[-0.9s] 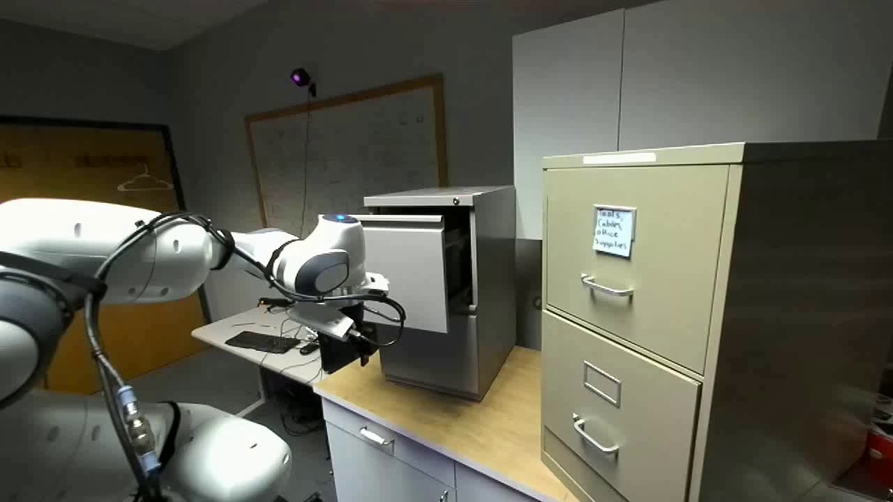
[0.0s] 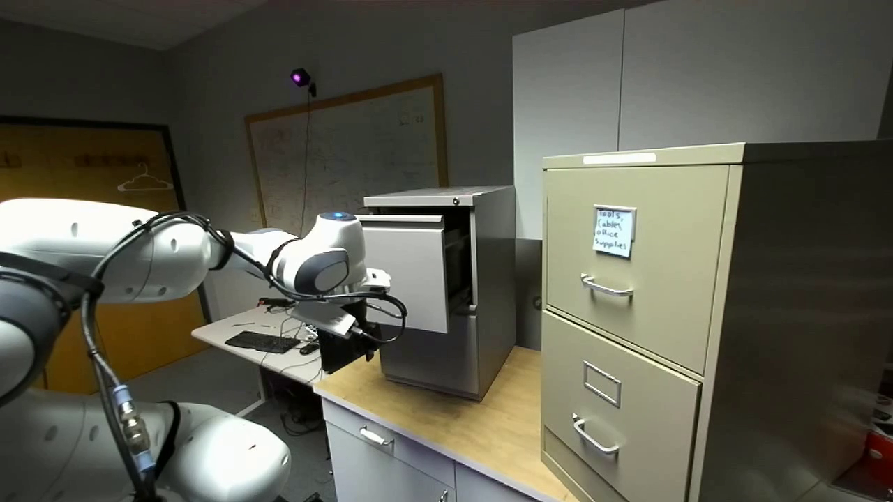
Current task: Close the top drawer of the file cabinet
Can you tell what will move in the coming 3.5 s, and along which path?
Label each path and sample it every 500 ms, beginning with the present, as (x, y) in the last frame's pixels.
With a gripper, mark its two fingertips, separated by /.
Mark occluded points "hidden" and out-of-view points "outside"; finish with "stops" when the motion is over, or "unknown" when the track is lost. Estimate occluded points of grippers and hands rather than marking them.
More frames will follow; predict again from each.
gray file cabinet drawer: (396, 271) (396, 271) (396, 271) (397, 271) (401, 268) (407, 263) (414, 260) (420, 256)
gripper: (369, 358)/(340, 346) (386, 319)/(360, 311) (390, 260)/(381, 259) (397, 224)/(396, 224) (402, 218)/(402, 218) (405, 222)/(405, 222) (412, 219)/(412, 219) (420, 216)/(420, 216)

